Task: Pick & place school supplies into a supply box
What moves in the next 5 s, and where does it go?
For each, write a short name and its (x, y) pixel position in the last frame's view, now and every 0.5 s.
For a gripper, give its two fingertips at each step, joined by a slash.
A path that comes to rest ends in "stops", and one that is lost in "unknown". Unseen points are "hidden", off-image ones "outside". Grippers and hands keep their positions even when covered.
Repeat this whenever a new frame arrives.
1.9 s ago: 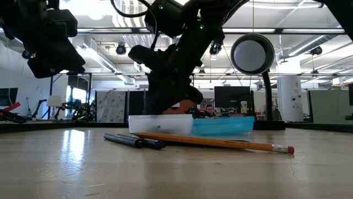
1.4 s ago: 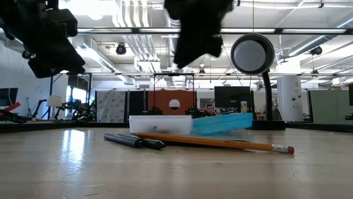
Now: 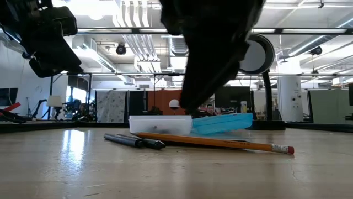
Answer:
orange pencil: (213, 143) (213, 143) (213, 143) (213, 143) (213, 143) (213, 143) (213, 143) (216, 144) (200, 121) (188, 110) (180, 117)
robot's right gripper: (184, 108)/(189, 111) (163, 126)/(170, 125) (167, 129)/(172, 128) (173, 137)/(178, 134) (178, 132)/(182, 130) (180, 143)/(184, 138) (180, 142)/(182, 138) (186, 153)/(188, 147) (192, 136)/(193, 135) (166, 85)/(166, 85) (159, 105)/(159, 105)

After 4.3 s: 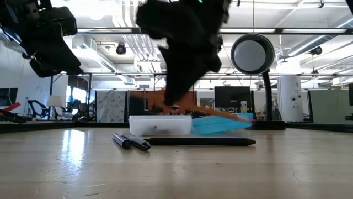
orange pencil: (191, 107) (183, 114) (175, 122) (168, 129) stops
black pen: (200, 142) (200, 142) (200, 142) (200, 142) (200, 142) (200, 142) (186, 121) (164, 87) (163, 111) (162, 131) (162, 131)
robot's left gripper: (80, 69)/(79, 64) (80, 69)/(79, 64) (80, 70)/(79, 64) (80, 70)/(79, 64) (80, 69)/(79, 64) (80, 69)/(79, 64) (80, 70)/(79, 64) (81, 69)/(81, 64) (81, 70)/(81, 64) (82, 75)/(81, 71) (80, 82)/(73, 79)
robot's right gripper: (170, 106)/(170, 106) (156, 89)/(156, 89) (156, 111)/(160, 111) (149, 87)/(158, 90) (182, 113)/(187, 112) (186, 155)/(189, 150) (197, 159)/(197, 158) (159, 85)/(159, 85) (153, 103)/(164, 108) (146, 94)/(166, 105) (201, 83)/(218, 89)

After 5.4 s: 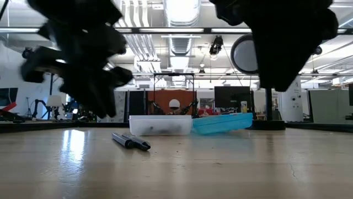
dark gray pen: (136, 142) (136, 141) (136, 140) (144, 125) (163, 90) (156, 121) (160, 130) stops
dark gray pen: (122, 140) (121, 140) (120, 140) (117, 141) (112, 141) (112, 141) (112, 141) (112, 141) (112, 141) (112, 140) (123, 118)
robot's left gripper: (113, 115)/(106, 116) (119, 124)/(111, 126) (120, 142)/(111, 144) (109, 141)/(108, 141) (162, 80)/(162, 79) (147, 112)/(150, 109) (104, 99)/(99, 93) (102, 123)/(93, 125) (99, 136)/(86, 139) (91, 147)/(89, 148) (129, 110)/(129, 109)
robot's right gripper: (267, 88)/(279, 91) (334, 108)/(336, 105) (334, 100)/(342, 100) (332, 105)/(340, 105) (309, 102)/(320, 103) (297, 101)/(309, 102) (295, 100)/(304, 102) (286, 101)/(296, 103) (282, 102)/(291, 104) (283, 104)/(292, 106) (284, 106)/(293, 107)

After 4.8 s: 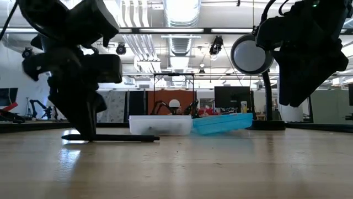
dark gray pen: (110, 138) (141, 88) (152, 118) (157, 130) stops
robot's left gripper: (87, 142)/(87, 142) (156, 91)/(156, 90) (148, 116)/(152, 112) (148, 35)/(149, 29) (114, 17)/(113, 10) (78, 2)/outside (79, 27)/(78, 21) (76, 2)/outside (79, 21)/(77, 15) (85, 62)/(84, 57) (89, 50)/(88, 45)
robot's right gripper: (284, 105)/(293, 107) (283, 105)/(292, 107) (278, 105)/(287, 106) (273, 96)/(283, 99) outside/(173, 5) outside outside (274, 12)/(267, 26) (278, 20)/(271, 36) (289, 0)/(280, 16) (284, 5)/(276, 19)

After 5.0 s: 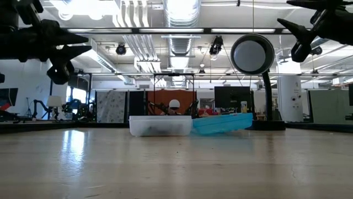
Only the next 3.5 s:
robot's right gripper: (284, 5)/(276, 19) (281, 9)/(274, 23) (281, 9)/(274, 23) (280, 12)/(274, 26) (280, 43)/(273, 48) (280, 37)/(273, 44) stops

